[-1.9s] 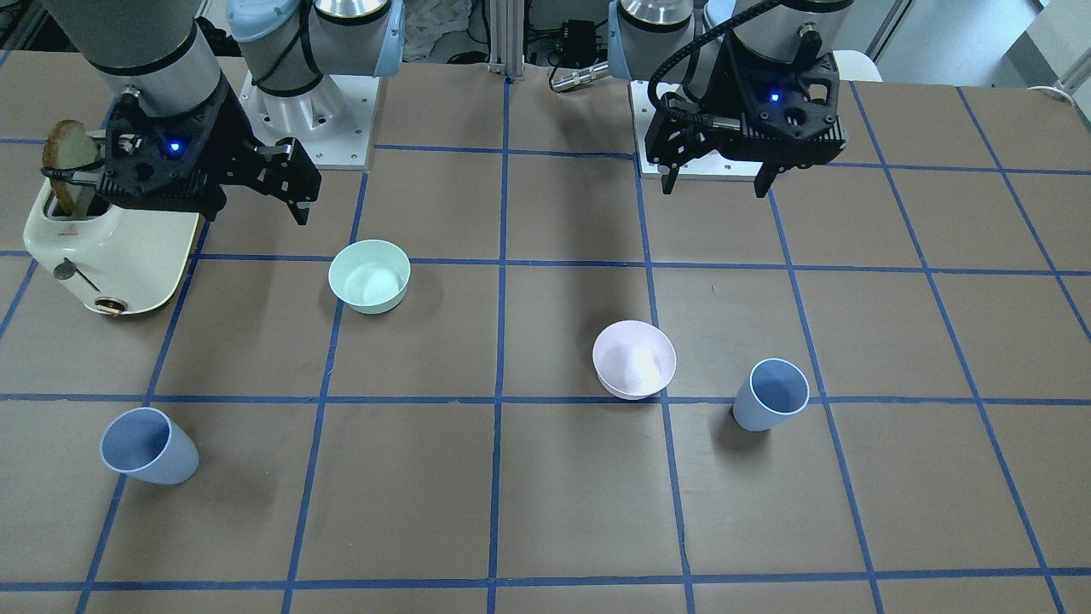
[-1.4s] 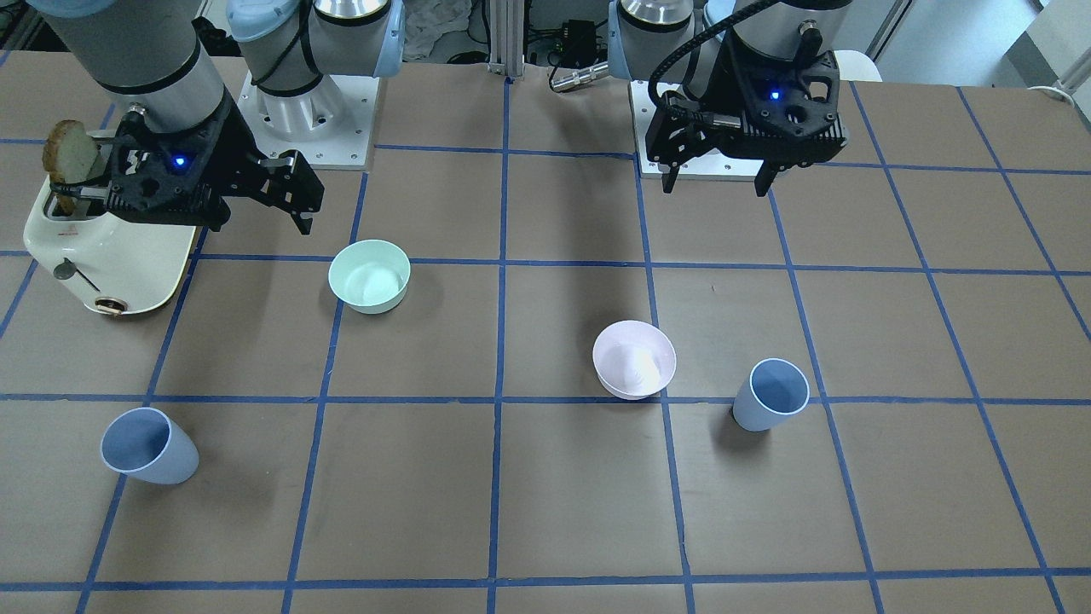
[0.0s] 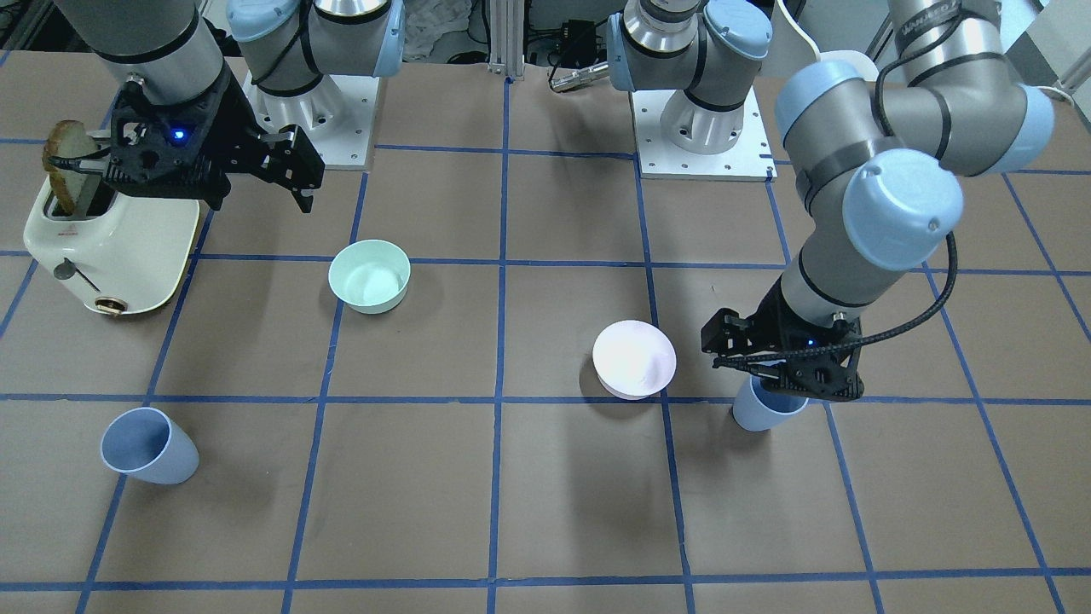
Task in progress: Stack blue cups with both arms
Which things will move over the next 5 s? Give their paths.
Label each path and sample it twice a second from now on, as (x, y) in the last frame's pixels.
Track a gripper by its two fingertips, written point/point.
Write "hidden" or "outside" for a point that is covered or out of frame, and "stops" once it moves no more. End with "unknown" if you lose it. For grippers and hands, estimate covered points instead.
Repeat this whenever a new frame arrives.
blue cup: (771, 394) (771, 394) (771, 396) (753, 397) (678, 388) (621, 388) (567, 389) (513, 390) (502, 388) stops
blue cup: (148, 445) (148, 445) (148, 445) (148, 445) (148, 445) (152, 441) (156, 437) (160, 432) (180, 424) (206, 414) (239, 400)
robot's left gripper: (786, 368)/(715, 360) (787, 388)/(723, 381) (771, 393)/(734, 390) (756, 401)/(753, 401) (669, 388)/(666, 388) (546, 368)/(543, 369) (489, 398)/(486, 399) (476, 385)/(474, 385) (477, 378)/(474, 379) (473, 378)/(471, 378) (480, 371)/(475, 372)
robot's right gripper: (305, 208)/(224, 206) (291, 241)/(210, 237) (173, 353)/(86, 354) (115, 440)/(27, 450) (128, 454)/(48, 464) (147, 441)/(77, 450) (149, 436)/(106, 441) (133, 433)/(129, 434) (141, 427)/(137, 427) (181, 412)/(177, 412) (219, 399)/(215, 400)

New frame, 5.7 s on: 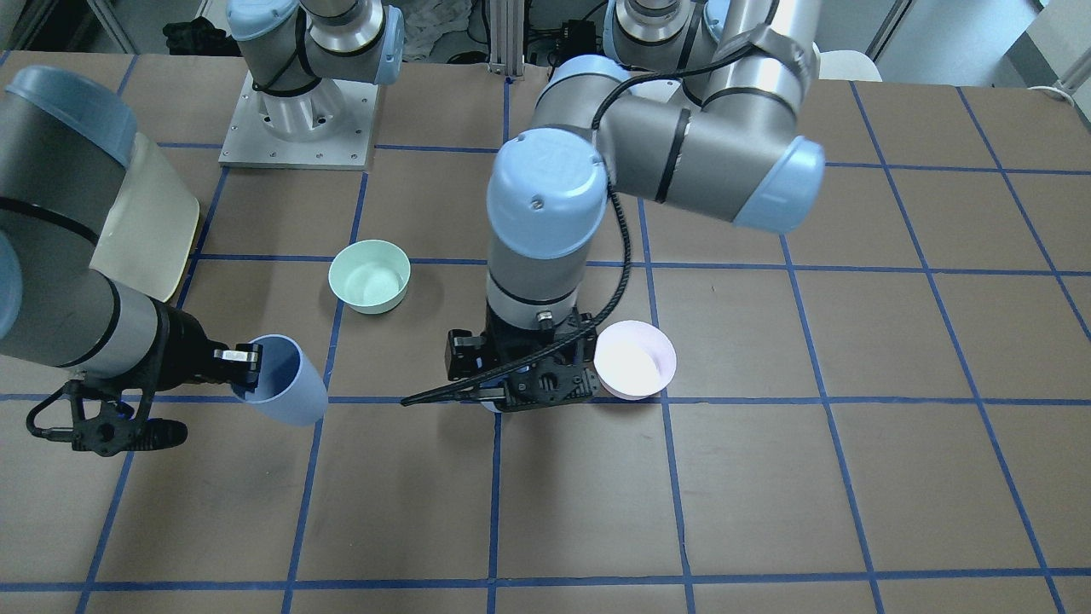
blue cup: (283, 380) (378, 354) (463, 331) (485, 330) (489, 334) (491, 342) (494, 350) stops
robot's left gripper: (554, 372)/(480, 382) (669, 288)/(580, 292) (747, 242)/(661, 242) (780, 249)/(695, 246) stops
robot's right gripper: (254, 378)/(250, 378) (349, 348)/(345, 348) (442, 318)/(438, 317) (461, 322)/(457, 321) (463, 326)/(459, 325) (465, 326)/(461, 325) (470, 338)/(460, 337) (481, 343)/(419, 335) (397, 326)/(316, 323) (343, 261)/(255, 260) (343, 233)/(259, 235)

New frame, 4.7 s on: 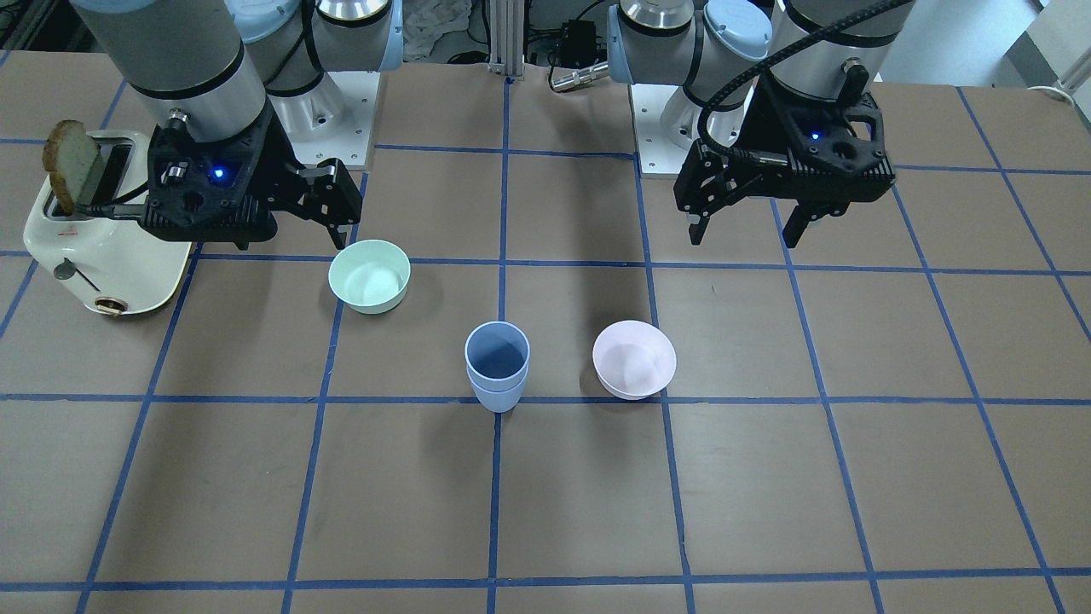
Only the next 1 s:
robot's right gripper: (339, 243)/(252, 244) (343, 225)/(260, 228) (321, 216)/(237, 217)

